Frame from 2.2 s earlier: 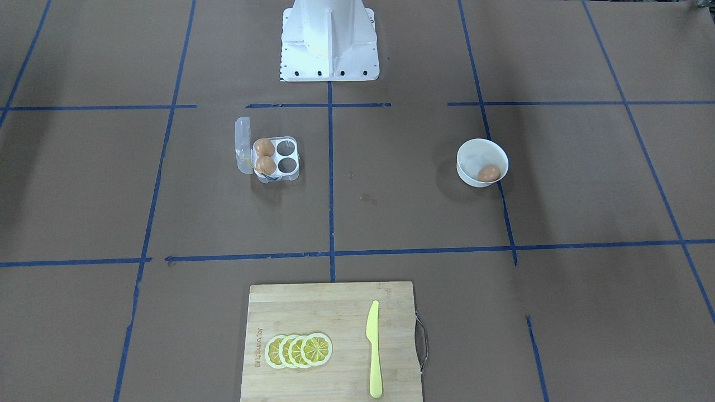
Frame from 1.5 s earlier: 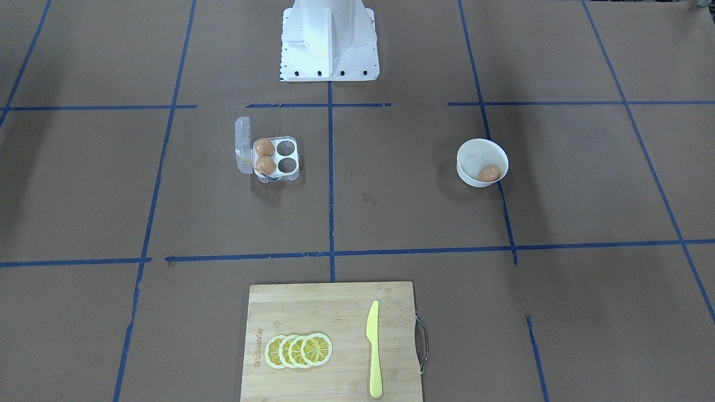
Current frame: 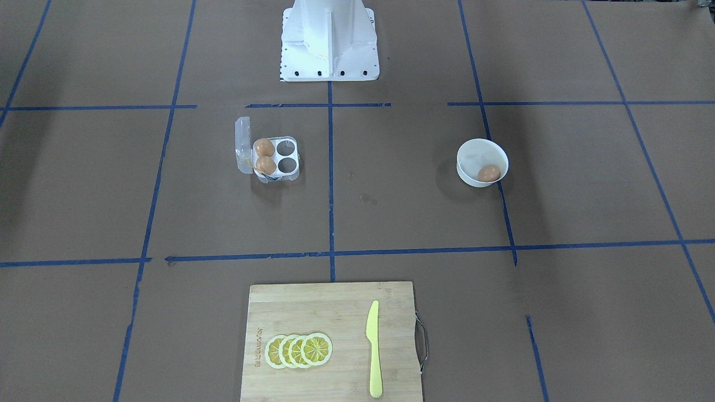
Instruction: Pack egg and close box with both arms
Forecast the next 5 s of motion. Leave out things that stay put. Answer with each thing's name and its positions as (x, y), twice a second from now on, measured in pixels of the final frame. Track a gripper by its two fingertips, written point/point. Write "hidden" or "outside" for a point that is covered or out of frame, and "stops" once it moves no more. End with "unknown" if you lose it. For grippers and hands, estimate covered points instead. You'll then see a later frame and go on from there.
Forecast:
robot's left gripper: outside/(714, 137) (658, 165)/(625, 134) (629, 163)/(598, 131) (592, 163)/(562, 132) (524, 166)/(494, 139) (492, 169)/(463, 144) (490, 173)/(461, 150) (496, 171)/(469, 150) stops

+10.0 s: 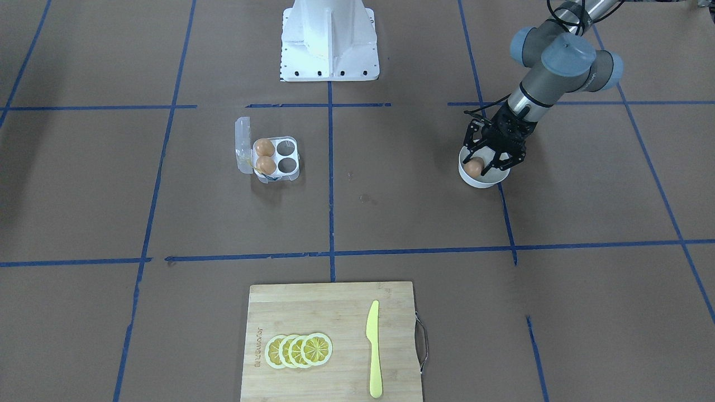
brown egg: (474, 168) (474, 162) (472, 156) (436, 150) (401, 143) (366, 135) (332, 126) (312, 125) (300, 129) (288, 133) (287, 139)
robot's left gripper: (481, 174)/(466, 163) (485, 171)/(469, 160) (482, 162)/(467, 150) (465, 156)/(450, 143) (417, 151)/(402, 135) (361, 136)/(346, 118) (331, 129)/(315, 114) (321, 137)/(305, 123) (302, 136)/(287, 121) (296, 139)/(283, 125) (300, 148)/(288, 134)

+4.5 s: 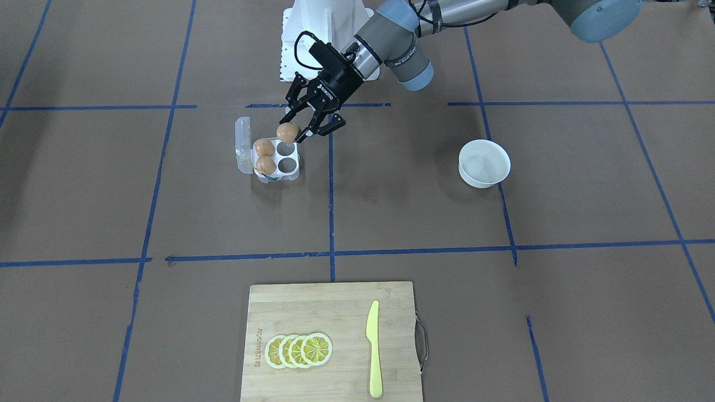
brown egg: (287, 133) (287, 140) (287, 146) (285, 148) (283, 147) (282, 144) stops
robot's left gripper: (296, 140)/(283, 125) (301, 149)/(288, 135) (295, 154)/(283, 140) (291, 156)/(279, 142) (292, 156)/(280, 143) (290, 153)/(278, 140) (288, 149)/(277, 135) stops

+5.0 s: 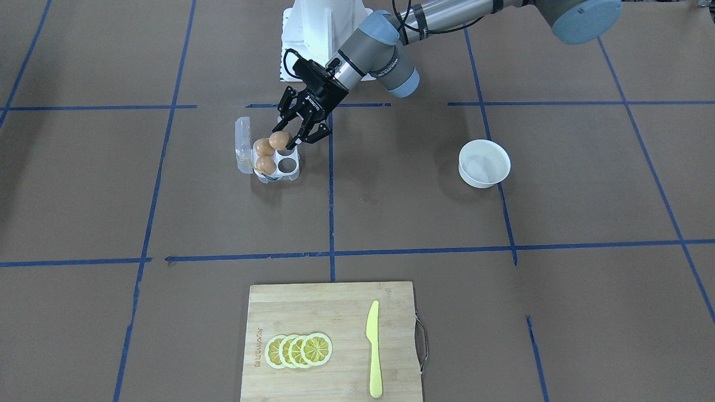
robot's left gripper: (287, 148)/(275, 134) (288, 149)/(275, 133) (289, 149)/(275, 132) (292, 151)/(274, 129) (295, 160)/(276, 135) (335, 169)/(311, 135) (448, 187)/(411, 156) (605, 217)/(554, 192) outside/(690, 189) outside outside

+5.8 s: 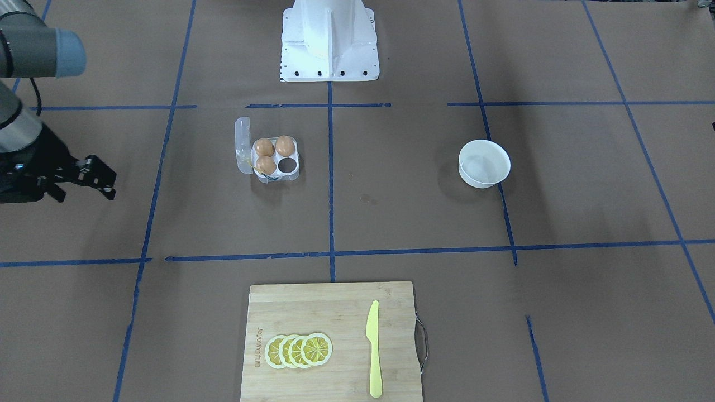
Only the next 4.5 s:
robot's right gripper: (147, 186)/(103, 187) (227, 155)/(187, 157) (276, 142)/(235, 143) (242, 161)/(197, 160) (130, 180)/(78, 184) outside outside outside outside outside

